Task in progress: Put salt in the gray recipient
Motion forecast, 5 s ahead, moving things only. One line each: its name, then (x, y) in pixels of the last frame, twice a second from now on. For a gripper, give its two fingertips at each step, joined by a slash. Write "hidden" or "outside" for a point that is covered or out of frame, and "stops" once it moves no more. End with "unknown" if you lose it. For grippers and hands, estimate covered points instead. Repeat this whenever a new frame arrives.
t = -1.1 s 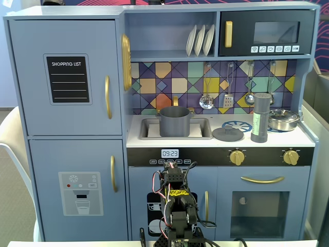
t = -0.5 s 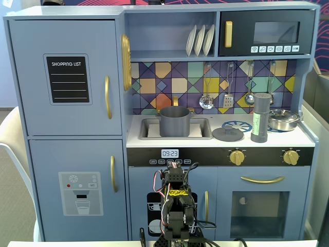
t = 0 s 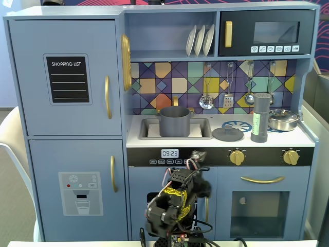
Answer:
gray salt shaker with green label: (261, 118) (261, 118) (261, 118) (261, 118) (261, 118) (261, 117) (261, 114) (218, 94) (177, 85) (170, 86) (162, 86)
black robot gripper: (205, 185)/(209, 187) (221, 160)/(230, 162) (237, 135)/(251, 137) (248, 122)/(264, 124) (254, 117)/(272, 118) (258, 113)/(275, 114) (257, 110)/(272, 111) (216, 83)/(227, 95) (181, 77)/(178, 92) (174, 79)/(168, 92) (168, 81)/(158, 93)

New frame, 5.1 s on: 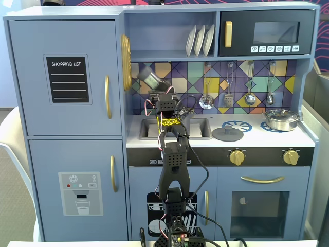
gray salt shaker with green label: (160, 86) (163, 90) (169, 90) (195, 87) (250, 91) (260, 108) (262, 116) stops
black robot gripper: (167, 81)/(156, 93) (169, 83)/(158, 95) (174, 83)/(165, 95) (197, 80)/(196, 92) (245, 89)/(261, 90) (256, 103)/(271, 104) (258, 112)/(273, 113) (258, 114)/(276, 114) (256, 119)/(273, 121) (240, 125)/(252, 127) (180, 154)/(186, 155)

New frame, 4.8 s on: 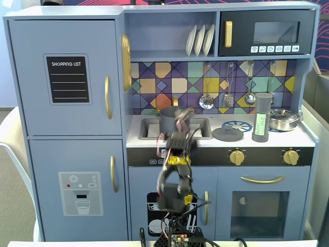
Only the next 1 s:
black robot gripper: (185, 140)/(193, 142) (171, 175)/(175, 175) (173, 181)/(176, 181)

